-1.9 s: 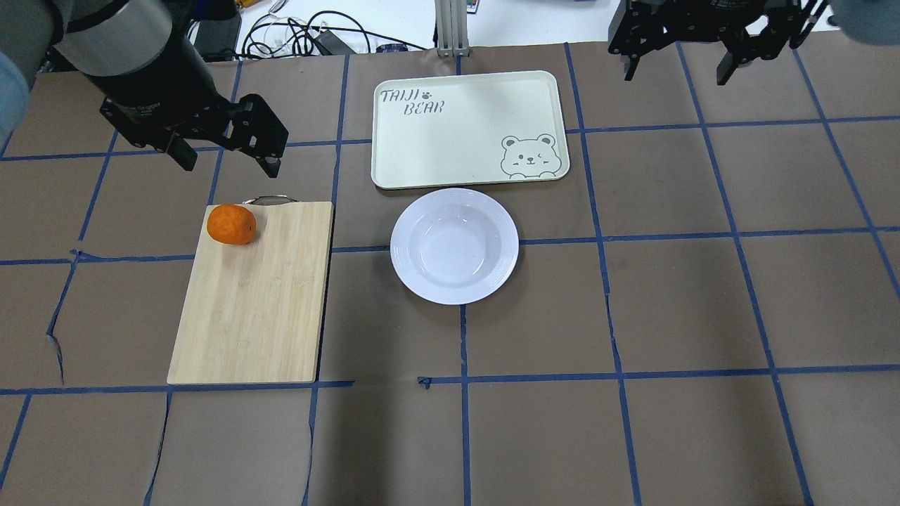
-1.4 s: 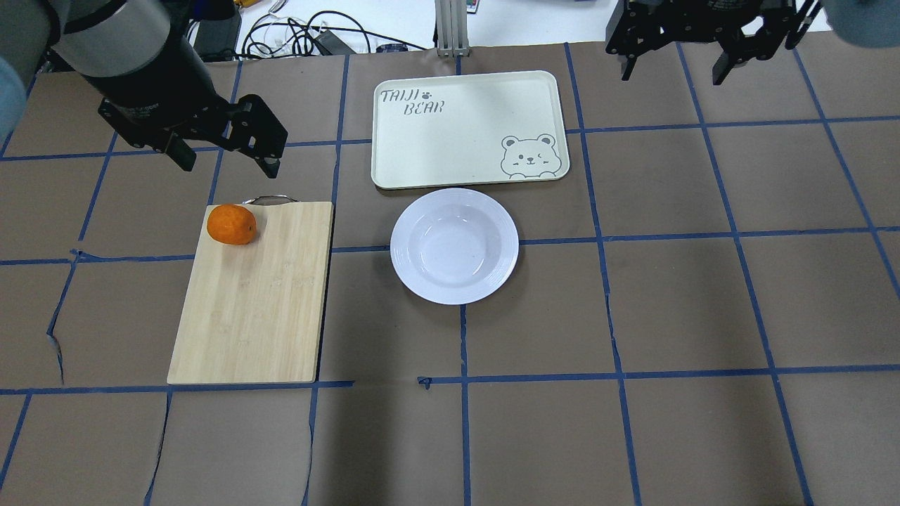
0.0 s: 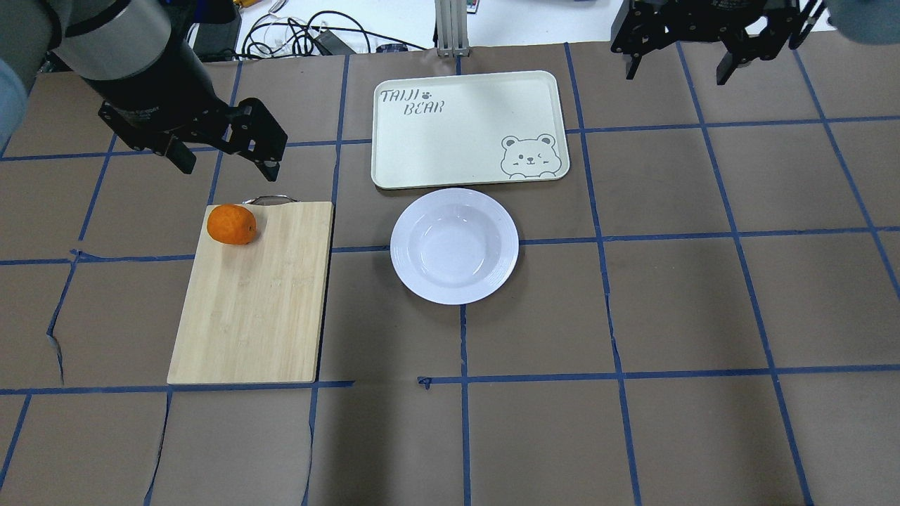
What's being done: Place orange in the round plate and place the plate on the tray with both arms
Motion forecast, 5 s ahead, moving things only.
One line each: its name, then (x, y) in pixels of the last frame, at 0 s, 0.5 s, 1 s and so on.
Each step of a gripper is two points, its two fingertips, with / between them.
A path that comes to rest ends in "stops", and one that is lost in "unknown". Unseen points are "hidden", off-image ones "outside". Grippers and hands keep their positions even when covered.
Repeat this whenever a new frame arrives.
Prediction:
orange: (232, 225) (232, 225) (232, 225) (232, 225) (237, 222) (251, 216) (364, 215) (433, 230) (450, 249) stops
robot's left gripper: (195, 168)/(272, 173) (210, 172)/(280, 177) (212, 174)/(269, 179) (200, 201)/(250, 206) (207, 218)/(253, 224) (233, 215)/(271, 218) (343, 217)/(383, 210) (421, 235)/(459, 226) (416, 237)/(465, 225) (375, 179)/(433, 167) (310, 172)/(383, 164)
robot's right gripper: (633, 73)/(715, 79) (635, 73)/(717, 80) (635, 72)/(717, 79) (634, 77)/(716, 84) (631, 91)/(711, 97) (630, 94)/(710, 100) (631, 96)/(710, 103) (629, 98)/(708, 104) (623, 114)/(699, 113) (606, 137)/(674, 136) (550, 184)/(604, 187)

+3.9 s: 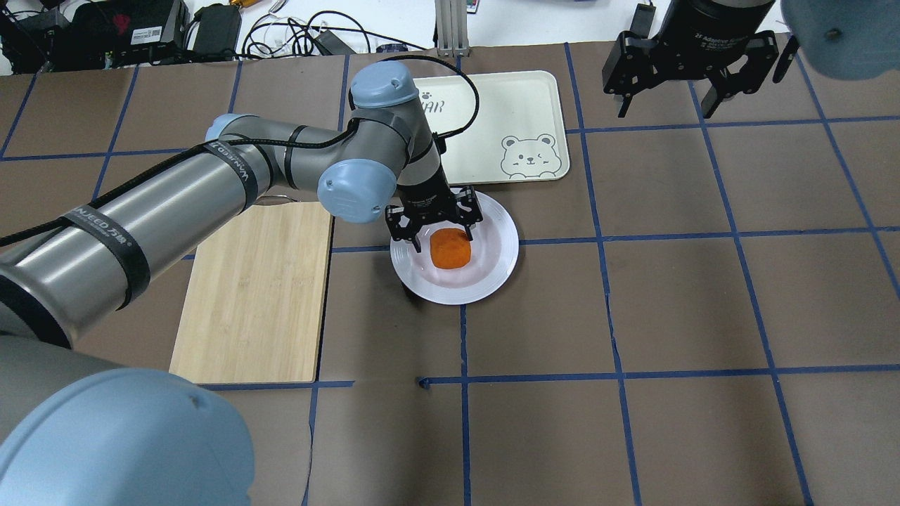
orange: (450, 249) (450, 249) (450, 249) (450, 249) (450, 249) (450, 249) (450, 247) (447, 239) (445, 230) (446, 199) (448, 159)
white round plate: (454, 246) (454, 246) (454, 246) (454, 246) (454, 246) (454, 246) (454, 244) (454, 235) (454, 226) (455, 198) (457, 162)
robot's left gripper: (422, 246)/(467, 235) (389, 192)/(444, 180) (325, 159)/(396, 150) (292, 203)/(364, 200) (232, 165)/(304, 153) (200, 175)/(275, 168) (198, 178)/(274, 170) stops
robot's right gripper: (624, 110)/(701, 112) (617, 126)/(689, 124) (566, 174)/(624, 176) (518, 210)/(565, 215) (491, 232)/(535, 238) (488, 244)/(529, 250) (486, 248)/(519, 256) (485, 253)/(497, 256) (492, 231)/(495, 232) (497, 207)/(499, 208) (497, 141)/(500, 142)

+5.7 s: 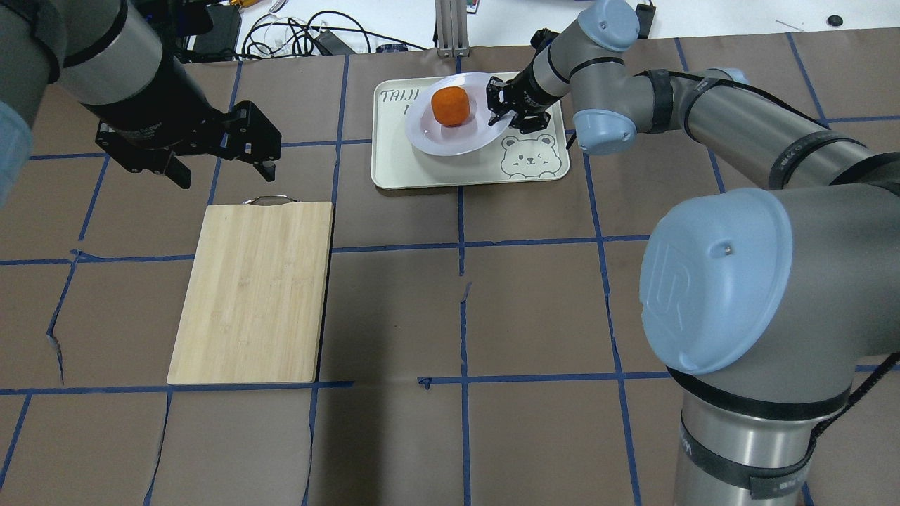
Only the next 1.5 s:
robot's right gripper: (493, 121)/(497, 123) (505, 116)/(530, 129) (541, 94)/(588, 107) (572, 84)/(631, 93)

